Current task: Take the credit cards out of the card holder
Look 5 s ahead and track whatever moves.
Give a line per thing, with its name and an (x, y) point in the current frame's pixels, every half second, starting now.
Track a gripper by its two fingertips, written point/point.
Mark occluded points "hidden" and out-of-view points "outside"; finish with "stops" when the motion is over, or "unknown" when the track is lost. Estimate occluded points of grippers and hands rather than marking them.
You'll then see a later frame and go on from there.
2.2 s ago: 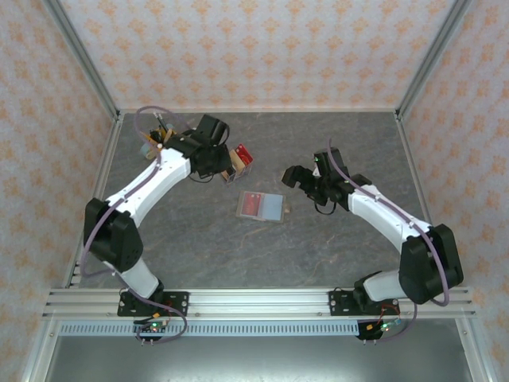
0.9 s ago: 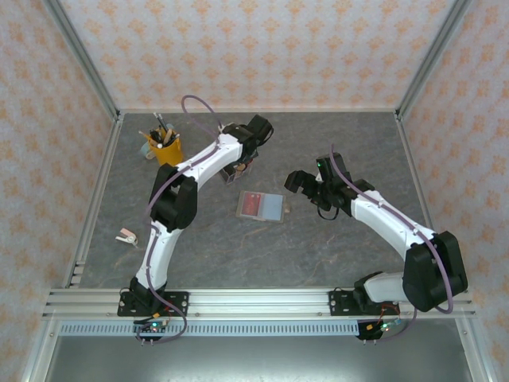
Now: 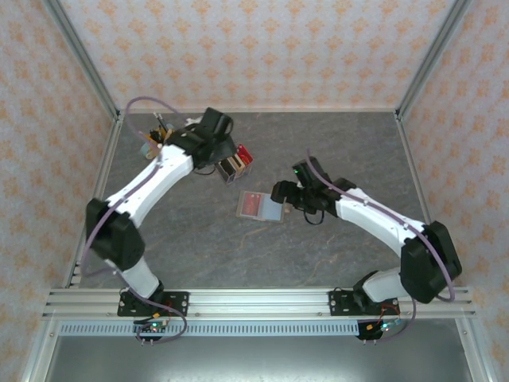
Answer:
robot's left gripper: (207, 157)/(227, 148) (170, 192)/(196, 178) (179, 195)/(204, 181) (197, 197)/(216, 186) (231, 204)/(239, 200) (243, 204)/(248, 202) (243, 206)/(248, 204) (244, 206)/(249, 204) (244, 206)/(251, 204) (247, 207)/(252, 205) (250, 208)/(253, 207)
robot's right gripper: (277, 196)/(298, 202) (250, 203)/(268, 205) (253, 208)/(269, 209) (256, 209)/(267, 209) (257, 209)/(265, 209) (259, 209)/(265, 209) (259, 209)/(265, 209) (260, 209)/(265, 210) (260, 209)/(265, 210) (260, 208)/(264, 210) (259, 204)/(266, 207)

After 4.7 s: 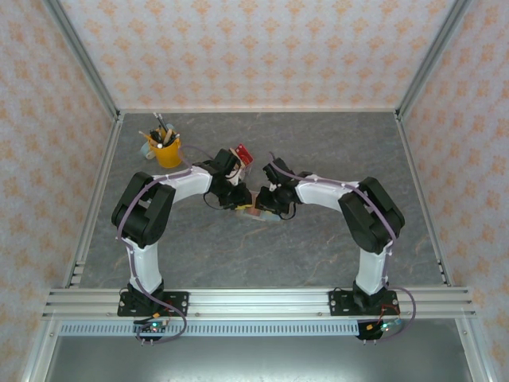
red credit card: (254, 205) (258, 205) (258, 205) (267, 205) (272, 205) (272, 205) (272, 205) (272, 205) (272, 205) (271, 205) (253, 201)
robot's left gripper: (248, 207)/(251, 205) (251, 206)/(253, 205) (254, 206)/(261, 202) (270, 200)/(277, 196) (251, 199)/(256, 196) (257, 203)/(262, 200) (259, 206)/(263, 204) (261, 206)/(266, 204) (263, 207)/(266, 205) (263, 206)/(264, 206) (249, 200)/(249, 200)
robot's right gripper: (258, 208)/(265, 209) (260, 198)/(269, 200) (275, 190)/(285, 192) (289, 187)/(299, 190) (282, 194)/(288, 195) (277, 202)/(281, 203) (278, 206)/(281, 207) stops

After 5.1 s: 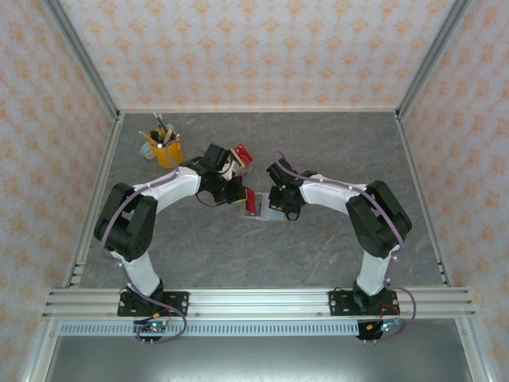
red credit card: (250, 201) (245, 182) (244, 165) (244, 163) (246, 157) (248, 148) (244, 149) (243, 152) stops
robot's left gripper: (245, 199)/(245, 199) (238, 183)/(238, 183) (235, 166)/(235, 166) (233, 162)/(233, 162) (210, 179)/(222, 169) (176, 193)/(202, 181) (177, 196)/(204, 185) (181, 197)/(207, 185) (189, 196)/(214, 184) (205, 202)/(229, 192) (216, 204)/(239, 193)
robot's right gripper: (276, 206)/(280, 207) (260, 179)/(274, 186) (246, 161)/(254, 174) (246, 161)/(247, 167) (252, 165)/(252, 165) (254, 145)/(254, 145) (249, 152)/(249, 152) (244, 150)/(248, 148) (251, 154)/(263, 153) (262, 190)/(277, 193) (259, 204)/(266, 206)

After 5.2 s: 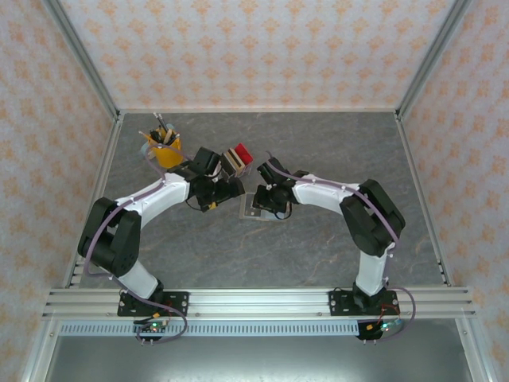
robot's left gripper: (218, 204)/(240, 194) (219, 205)/(240, 195) (229, 204)/(240, 199) (242, 199)/(247, 197) (241, 203)/(244, 202) (241, 203)/(243, 202) (241, 203)/(242, 202) (240, 203)/(242, 202) (240, 203)/(241, 203) (245, 205)/(246, 204) (246, 204)/(247, 203)
robot's right gripper: (257, 206)/(263, 207) (257, 205)/(263, 207) (255, 205)/(259, 206) (258, 206)/(261, 208) (257, 205)/(260, 206) (256, 204)/(259, 206) (257, 204)/(258, 205) (259, 205)/(259, 205) (262, 208)/(262, 208) (263, 209)/(263, 209) (271, 207)/(271, 207)

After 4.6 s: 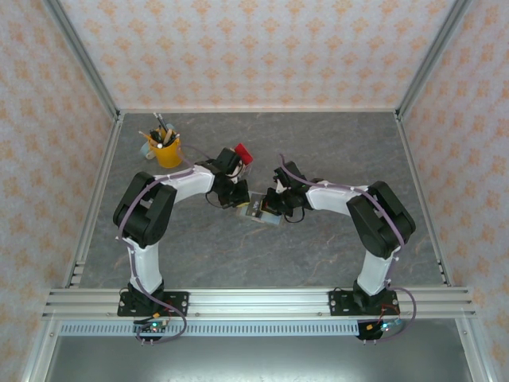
black VIP credit card: (256, 205) (259, 200) (262, 196) (264, 191) (265, 187) (253, 184) (225, 176) (225, 170) stops
robot's left gripper: (246, 203)/(247, 203) (246, 204)/(247, 203) (247, 200)/(258, 193) (256, 192)/(266, 183) (260, 187)/(264, 183) (255, 182)/(255, 181) (216, 169)/(216, 169) (221, 160)/(221, 160) (223, 158)/(223, 158) (222, 163)/(231, 159) (211, 158)/(234, 149)
robot's right gripper: (263, 210)/(263, 210) (275, 206)/(275, 206) (278, 202)/(278, 202) (270, 194)/(270, 194) (272, 191)/(272, 191) (274, 191)/(283, 197) (292, 178)/(312, 187) (295, 190)/(317, 199) (296, 191)/(317, 200) (297, 193)/(318, 202) (294, 195)/(314, 204)

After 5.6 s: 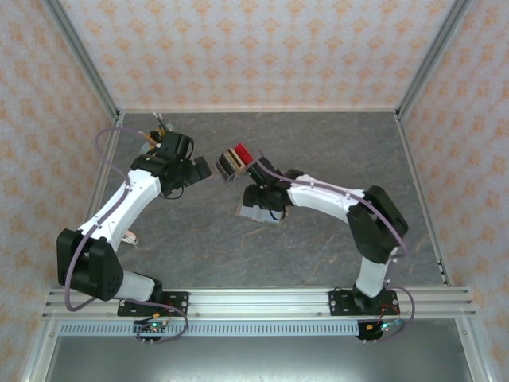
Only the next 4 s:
robot's left gripper: (176, 184)/(203, 172) (174, 189)/(201, 178) (176, 189)/(202, 178) (176, 189)/(203, 178) (155, 176)/(183, 163) (135, 176)/(165, 164) (138, 184)/(167, 177) (147, 183)/(175, 179) (151, 180)/(179, 175)
robot's right gripper: (250, 201)/(269, 203) (242, 204)/(262, 205) (246, 206)/(259, 205) (250, 210)/(263, 208) (274, 168)/(305, 169) (353, 161)/(383, 174) (362, 179)/(390, 191) (352, 174)/(380, 183) (346, 174)/(373, 182)

